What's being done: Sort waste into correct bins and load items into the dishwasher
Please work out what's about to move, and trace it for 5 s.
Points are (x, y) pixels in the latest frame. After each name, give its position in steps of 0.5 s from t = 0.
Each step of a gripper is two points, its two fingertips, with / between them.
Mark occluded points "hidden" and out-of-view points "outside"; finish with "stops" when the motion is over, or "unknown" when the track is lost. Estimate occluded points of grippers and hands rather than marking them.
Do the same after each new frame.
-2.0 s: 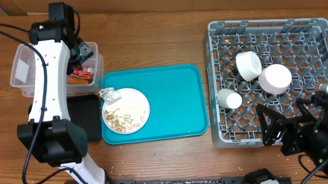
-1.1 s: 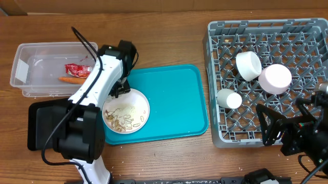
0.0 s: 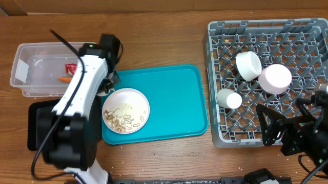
crumpled white napkin: (105, 90) hidden (40, 75) (42, 70) stops
pale pink plate: (126, 110) (126, 110) (126, 110) (126, 110) (126, 110) (124, 112) (117, 101) (79, 95) (75, 94) (75, 98) (75, 101)
rice and peanut scraps: (124, 118) (124, 118) (124, 118) (124, 118) (124, 118) (122, 119) (117, 110) (85, 106) (79, 109) (78, 123) (79, 122)
robot's left gripper: (101, 87)/(101, 87) (61, 66)/(69, 60) (86, 72)/(101, 66) (146, 99)/(155, 99) (144, 110)/(151, 110) (145, 111)/(145, 111) (140, 95)/(140, 95) (100, 80)/(100, 80) (91, 80)/(91, 80) (84, 89)/(84, 88) (80, 98)/(80, 98)

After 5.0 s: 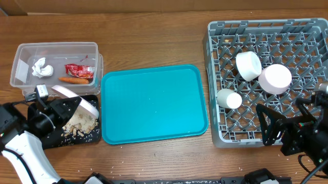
pale pink plate: (75, 101) (76, 95) (133, 66) (175, 66) (217, 65) (217, 71) stops
robot's left gripper: (80, 98)/(80, 98) (80, 96)/(80, 96) (139, 80)/(139, 80) (221, 71)/(221, 71) (221, 71)/(223, 71) (191, 77)/(208, 78) (102, 87)/(133, 86) (84, 102)/(118, 100) (84, 111)/(117, 109) stops
robot's right gripper: (254, 109)/(292, 102) (254, 109)/(292, 102) (254, 109)/(292, 102) (254, 109)/(292, 102) (254, 109)/(292, 102) (254, 109)/(292, 102) (254, 109)/(292, 102) (253, 109)/(291, 102) (246, 90)/(283, 83) (220, 112)/(246, 104) (217, 113)/(242, 105)

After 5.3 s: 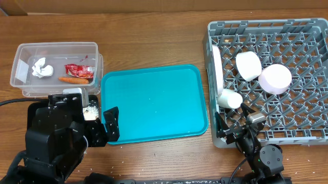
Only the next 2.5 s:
robot's left gripper: (83, 111)/(117, 109) (79, 114)/(114, 112) (84, 98)/(118, 104) (104, 108)/(131, 117) (108, 109)/(133, 117) (108, 109)/(134, 117)

